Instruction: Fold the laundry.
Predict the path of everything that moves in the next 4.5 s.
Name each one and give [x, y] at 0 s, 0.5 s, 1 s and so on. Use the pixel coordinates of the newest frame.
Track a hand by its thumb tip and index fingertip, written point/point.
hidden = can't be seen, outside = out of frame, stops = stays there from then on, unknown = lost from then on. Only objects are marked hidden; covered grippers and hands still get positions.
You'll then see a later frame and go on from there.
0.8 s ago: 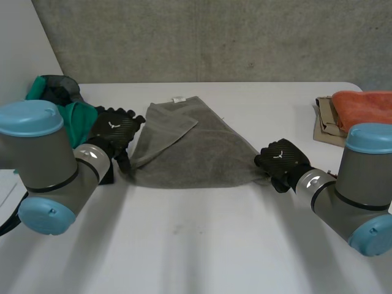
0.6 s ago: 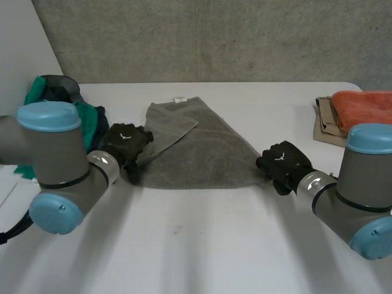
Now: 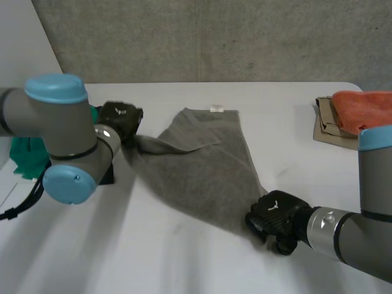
grey towel: [204, 167] [214, 176] [204, 134] [229, 130] [223, 161] [219, 168] [222, 93] [224, 52] [225, 90] [225, 128]
left black-gloved robot hand: [129, 146]/[136, 132] [149, 119]/[159, 101] [142, 62]/[152, 42] [186, 136]/[202, 99] [146, 182]/[162, 140] [132, 195]/[146, 167] outside outside outside [103, 104]/[113, 89]
right black-gloved robot hand: [276, 247]/[260, 238] [252, 155]/[230, 99] [232, 79]/[222, 50] [276, 83]/[266, 63] [296, 138]/[286, 118] [298, 154]/[288, 134] outside outside outside [340, 113]/[328, 98]

